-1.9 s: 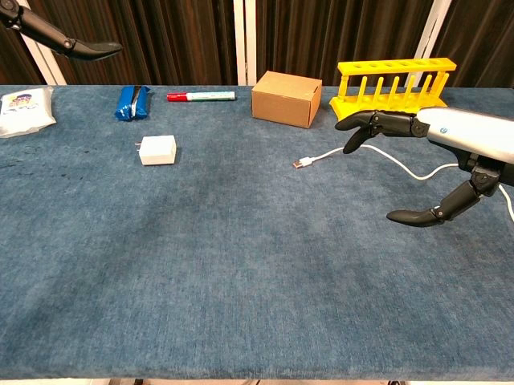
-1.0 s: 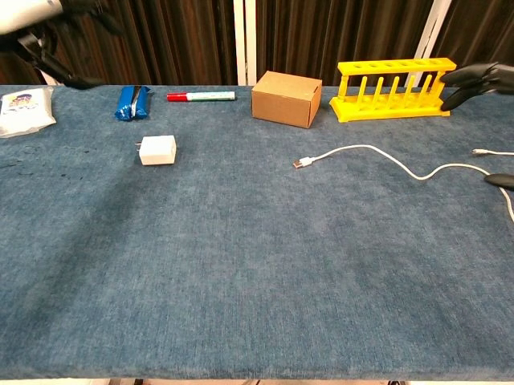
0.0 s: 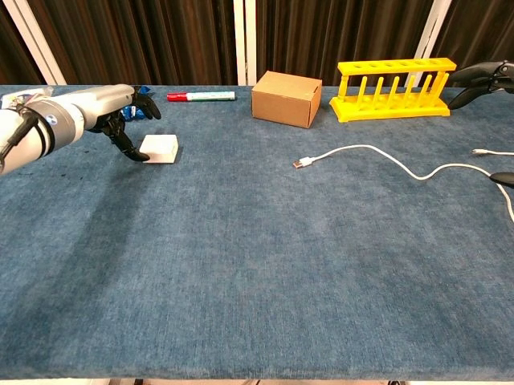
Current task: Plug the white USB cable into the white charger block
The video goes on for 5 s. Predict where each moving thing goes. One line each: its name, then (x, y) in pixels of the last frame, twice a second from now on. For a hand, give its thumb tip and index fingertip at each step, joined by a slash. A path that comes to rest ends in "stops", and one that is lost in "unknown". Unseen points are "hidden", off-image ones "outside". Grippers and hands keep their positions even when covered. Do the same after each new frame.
white charger block: (159, 148) (159, 148) (160, 148) (160, 147) (159, 137) (151, 132) (131, 137) (126, 141) (124, 141) (121, 141) (119, 142)
left hand: (149, 158)/(159, 118) (149, 160)/(156, 131) (158, 160)/(166, 134) (158, 158)/(164, 135) (160, 148)/(160, 125) (152, 144)/(153, 118) (132, 150)/(132, 122) (128, 155)/(128, 128) (125, 155)/(125, 128) (123, 155)/(123, 128) (121, 155)/(121, 128)
right hand: (490, 177)/(449, 78) (493, 176)/(452, 77) (500, 175)/(461, 76) (502, 171)/(465, 70) (507, 163)/(472, 61) (432, 146)/(392, 77) (341, 150)/(316, 122) (314, 164)/(301, 151) (312, 168)/(304, 154) (308, 167)/(305, 156) (307, 166)/(305, 158)

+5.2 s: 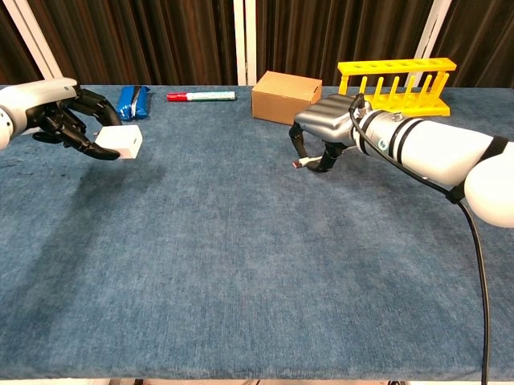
white charger block: (118, 142) (116, 141) (115, 129) (121, 120) (148, 121) (160, 115) (172, 105) (185, 101) (191, 102) stops
white USB cable: (421, 173) (420, 173) (418, 172) (416, 171) (410, 173) (398, 176) (388, 178) (380, 179) (376, 180) (373, 180) (371, 182)
left hand: (120, 155)/(120, 128) (118, 154)/(119, 127) (116, 142)/(117, 115) (122, 133)/(123, 105) (149, 135)/(151, 105) (161, 130)/(163, 99) (175, 120)/(172, 89) (189, 115)/(184, 84) (195, 117)/(191, 85) (196, 120)/(192, 87) (197, 120)/(193, 89)
right hand: (307, 166)/(304, 158) (306, 165)/(304, 156) (299, 134)/(296, 123) (309, 118)/(307, 109) (294, 123)/(292, 115) (270, 128)/(270, 120) (251, 118)/(252, 109) (238, 112)/(239, 102) (231, 111)/(231, 101) (228, 111)/(227, 101) (226, 117)/(224, 104)

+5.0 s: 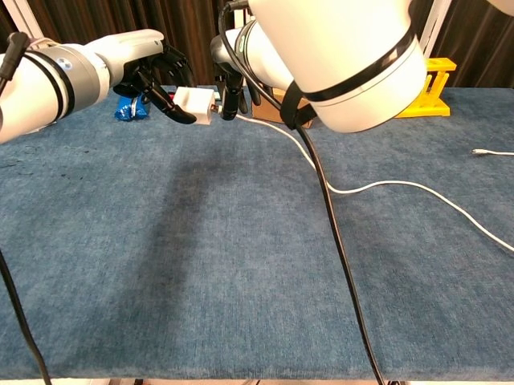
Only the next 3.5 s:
white charger block: (193, 106) (193, 109) (193, 111) (188, 112) (166, 122) (150, 147) (157, 149) (157, 149)
white USB cable: (371, 182) (371, 182) (368, 183) (367, 184) (362, 184) stops
left hand: (197, 120)/(193, 89) (196, 124)/(194, 92) (196, 125)/(195, 94) (194, 127)/(193, 96) (172, 136)/(171, 106) (142, 154)/(146, 125) (104, 136)/(117, 99) outside
right hand: (226, 117)/(224, 104) (223, 119)/(222, 106) (220, 120)/(218, 107) (223, 121)/(219, 101) (251, 123)/(236, 70) (326, 103)/(304, 31) (417, 97)/(398, 20) outside

